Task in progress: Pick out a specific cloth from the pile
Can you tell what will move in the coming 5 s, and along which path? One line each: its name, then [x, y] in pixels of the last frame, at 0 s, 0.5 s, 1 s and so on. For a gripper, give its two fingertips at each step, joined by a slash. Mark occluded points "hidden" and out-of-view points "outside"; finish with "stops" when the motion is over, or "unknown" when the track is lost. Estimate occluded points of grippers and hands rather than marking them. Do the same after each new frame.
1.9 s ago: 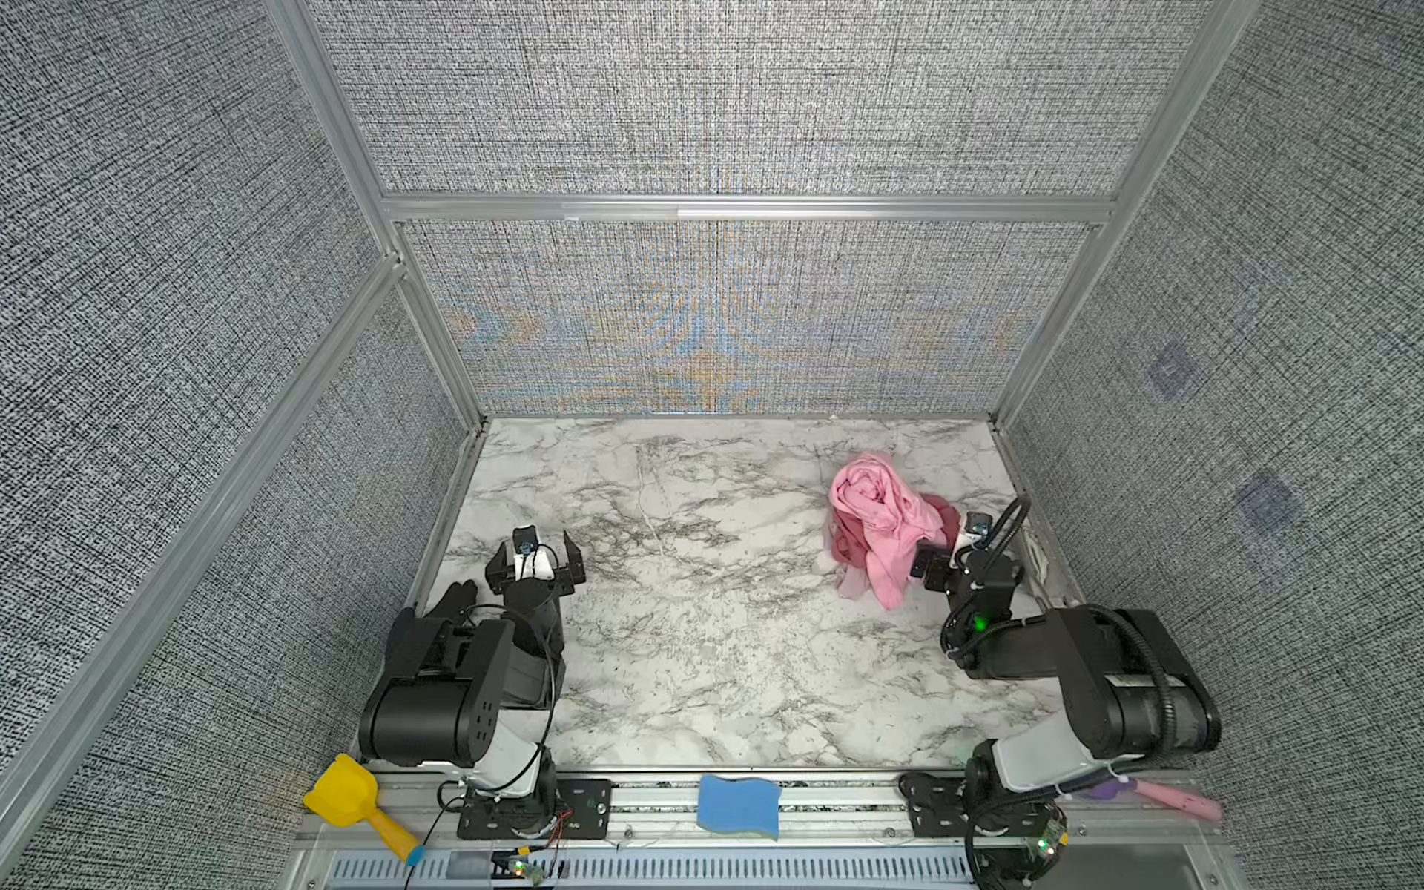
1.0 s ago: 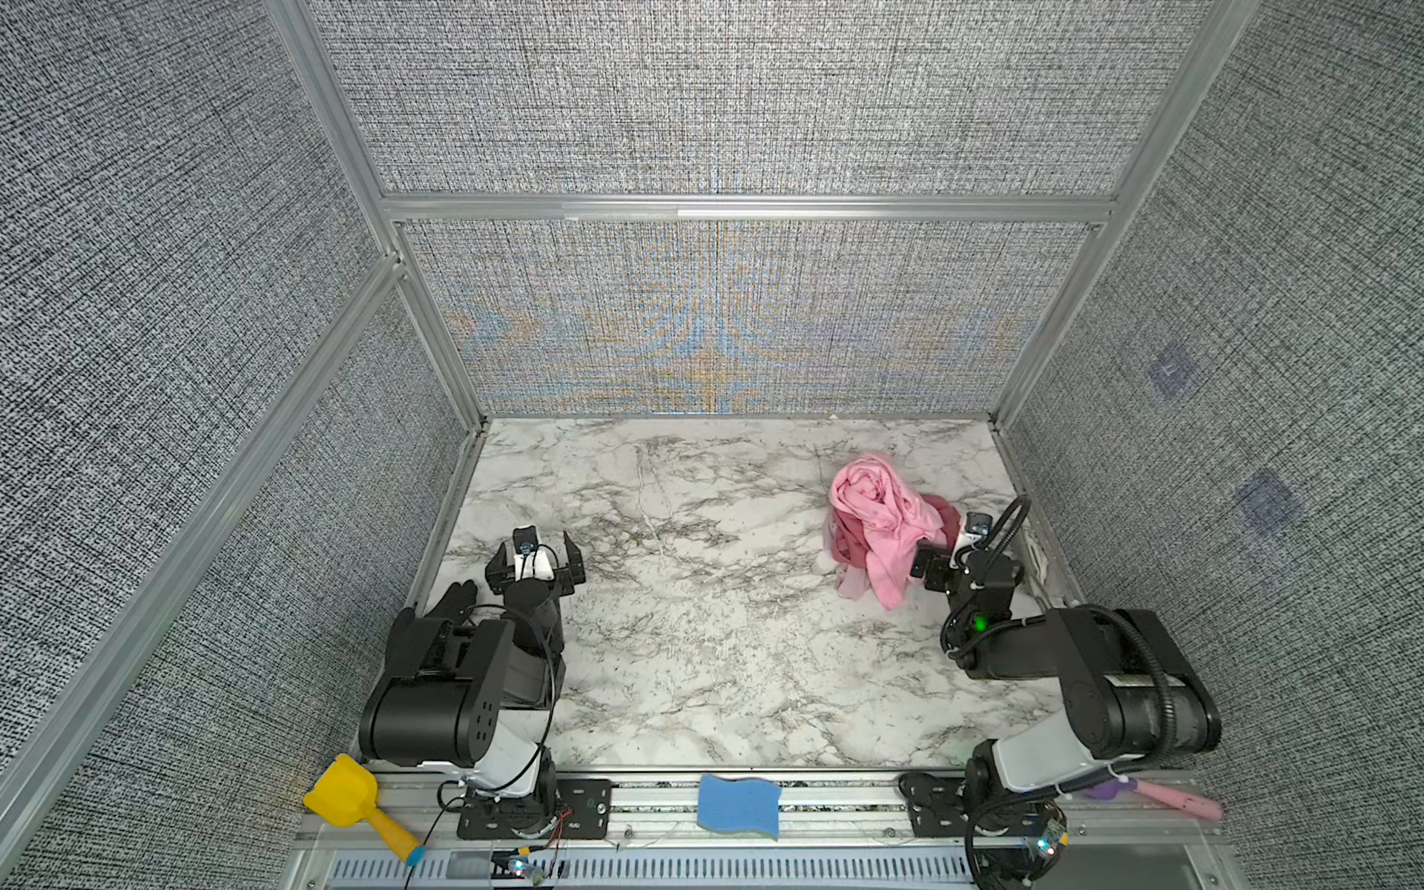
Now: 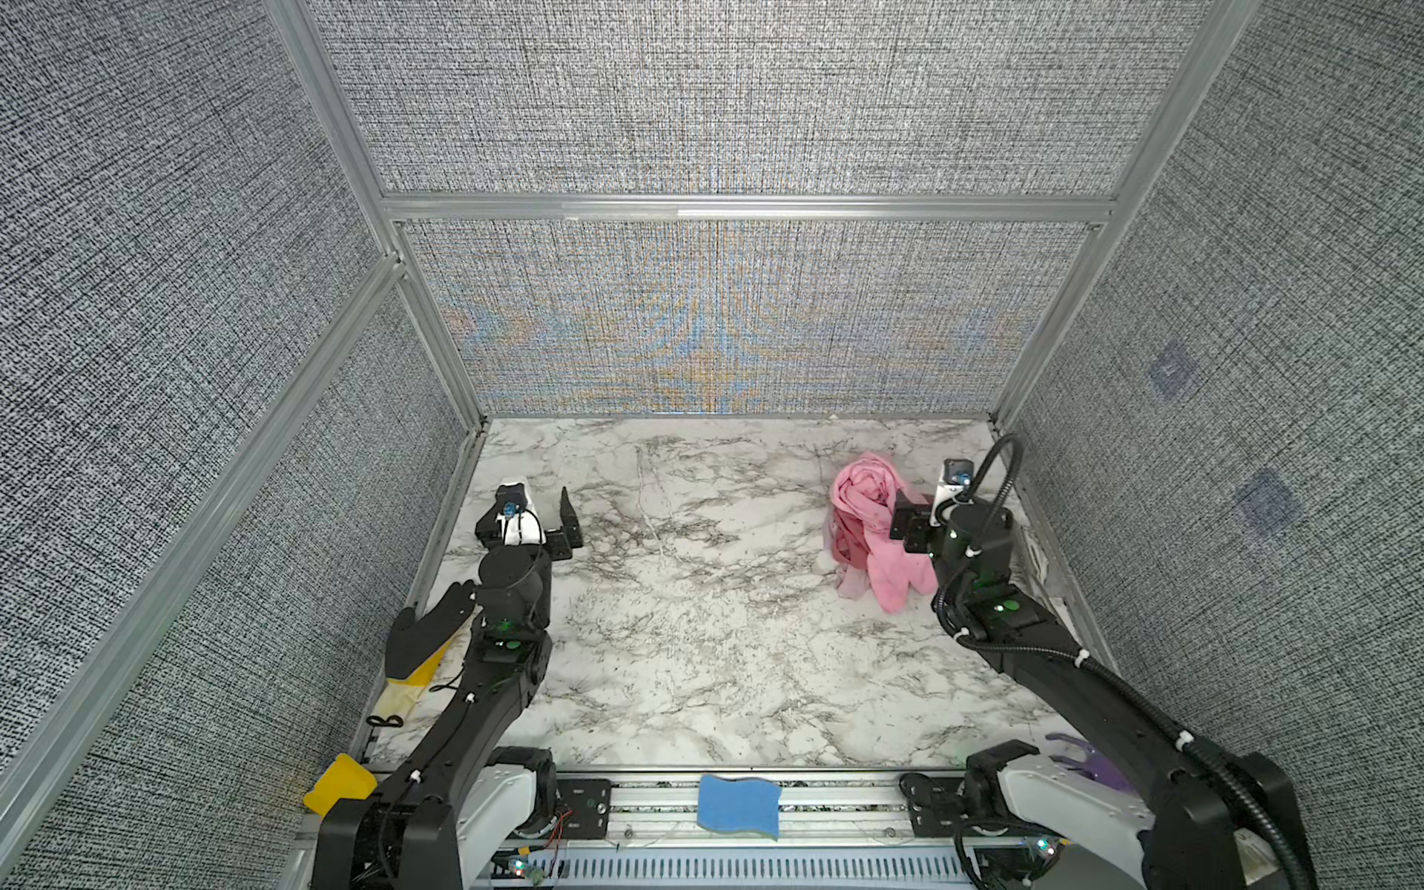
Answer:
pale pink cloth: [859, 558] [859, 558] [859, 558] [859, 558] [859, 558] [870, 532] [851, 523] [849, 497] [808, 469] [708, 501] [661, 534]
bright pink cloth: [886, 527] [889, 522] [893, 516] [894, 514] [894, 514] [890, 501] [933, 508] [943, 507] [937, 501] stops
robot's left gripper: [506, 497]/[564, 490] [567, 523]/[617, 518] [577, 529]/[626, 525] [576, 529]/[627, 525] [576, 526]/[627, 523] [577, 512]/[629, 509] [576, 504]/[629, 502] [570, 493]/[625, 491] [549, 477]/[608, 469] [510, 491]/[576, 477] [466, 520]/[541, 501]
robot's right gripper: [900, 493]/[959, 495] [845, 570]/[873, 566] [839, 575]/[857, 573] [838, 576]/[857, 576] [849, 568]/[849, 568] [876, 507]/[877, 507] [896, 445]/[896, 445] [888, 390]/[888, 390] [834, 342]/[834, 342] [713, 366]/[713, 366] [591, 426]/[592, 426]

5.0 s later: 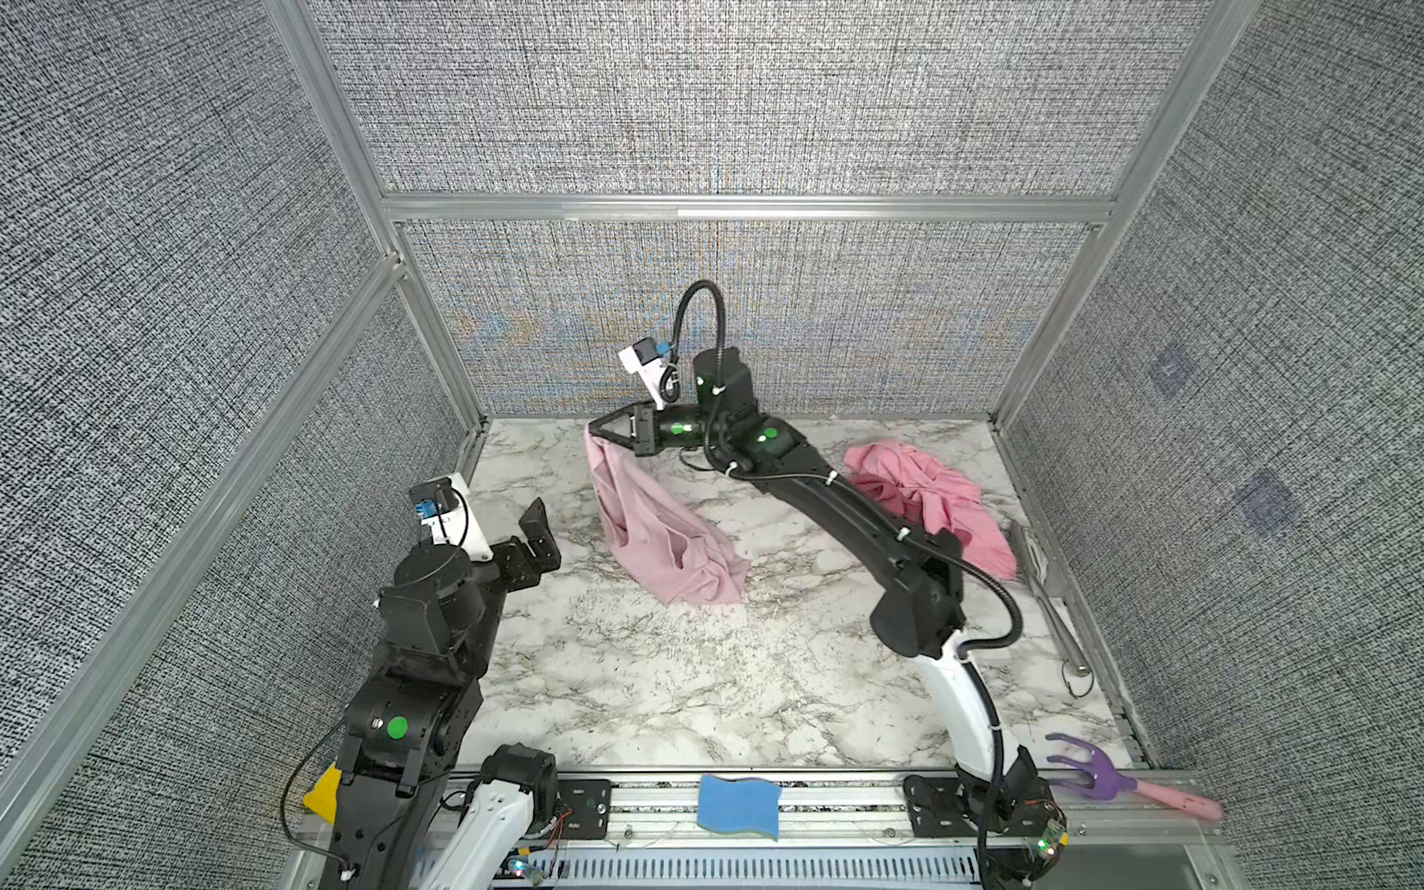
pale pink cloth: [661, 534] [633, 573] [635, 576] [639, 574] [639, 572] [639, 570] [639, 570] [639, 570] [656, 562] [658, 554] [639, 552]
robot's left gripper: [466, 520]/[541, 501] [478, 529]/[551, 513] [532, 520]/[596, 513] [653, 528]/[703, 539] [732, 536]/[769, 549] [740, 559]/[763, 567] [738, 560]/[757, 567] [747, 557]/[749, 558] [761, 507]/[763, 507] [708, 453]/[710, 453] [592, 501]/[595, 500]
robot's right gripper: [592, 426]/[592, 426] [524, 524]/[527, 523] [594, 520]/[610, 516] [758, 509]/[780, 507] [821, 527]/[846, 529] [823, 529]/[847, 531] [828, 528]/[852, 529] [833, 530]/[857, 532] [834, 523]/[858, 525] [834, 517]/[857, 520] [826, 512]/[849, 514]

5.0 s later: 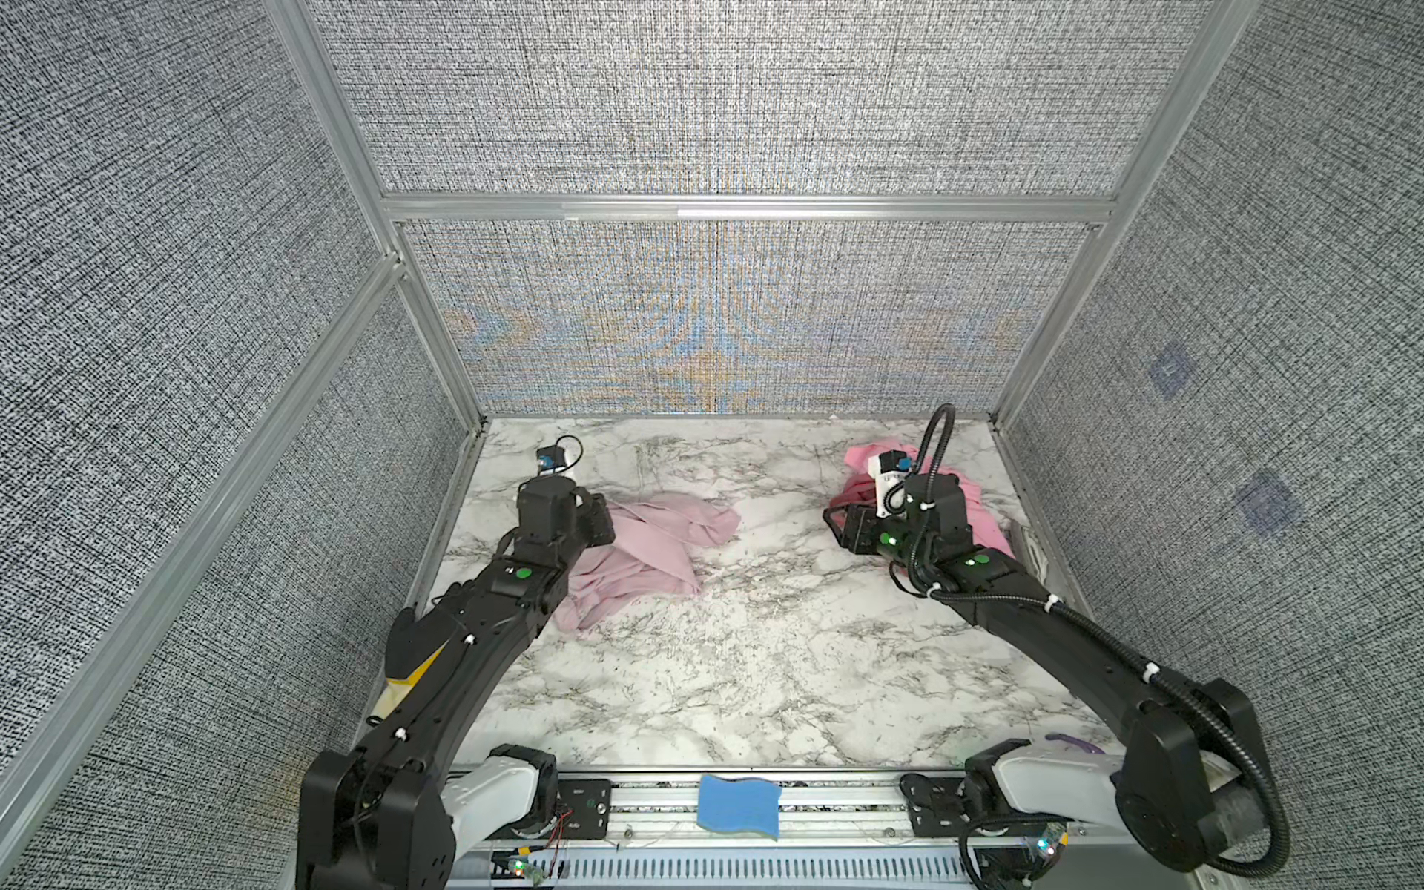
robot's left gripper: [592, 501]/[595, 500] [550, 565]/[552, 564] [544, 594]/[564, 583] [577, 531]/[599, 525] [696, 486]/[718, 491] [708, 506]/[732, 516] [693, 522]/[716, 531] [702, 525]/[704, 525] [722, 444]/[724, 444] [632, 482]/[635, 482] [580, 536]/[583, 535]
robot's right gripper: [826, 512]/[849, 514] [819, 509]/[841, 511] [824, 507]/[845, 509] [837, 529]/[859, 531] [845, 537]/[868, 541] [845, 544]/[869, 548] [841, 543]/[864, 547] [842, 540]/[865, 544] [840, 530]/[863, 534] [832, 525]/[854, 529] [831, 522]/[853, 526]

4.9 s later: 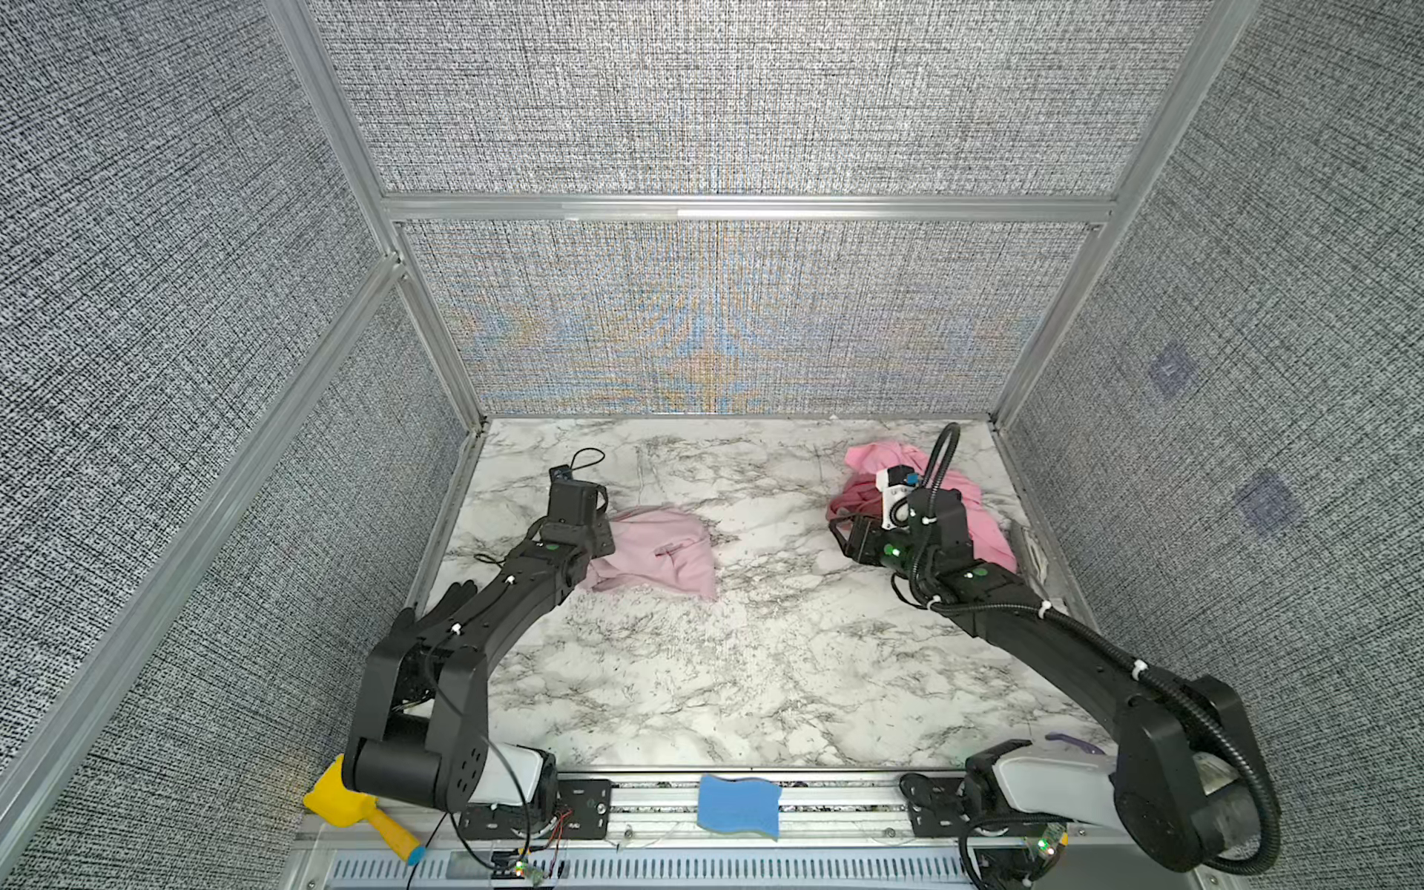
pale pink cloth: [647, 552] [647, 552] [647, 552] [647, 552] [633, 541] [597, 518] [575, 504] stops
robot's left gripper: [584, 529]/[586, 529] [582, 555]/[584, 555] [570, 532]/[594, 522] [647, 540]/[670, 542] [643, 542]/[664, 539] [580, 502]/[599, 492] [566, 485]/[584, 474] [532, 514]/[560, 509] [512, 524]/[545, 517] [521, 550]/[555, 545] [525, 539]/[572, 538]
robot's right gripper: [831, 523]/[853, 527] [834, 524]/[856, 528] [834, 524]/[857, 528] [834, 525]/[856, 528] [824, 517]/[846, 520] [822, 514]/[844, 517] [835, 512]/[858, 515] [919, 514]/[951, 523] [942, 528]/[986, 537] [930, 542]/[976, 548] [920, 532]/[974, 537]

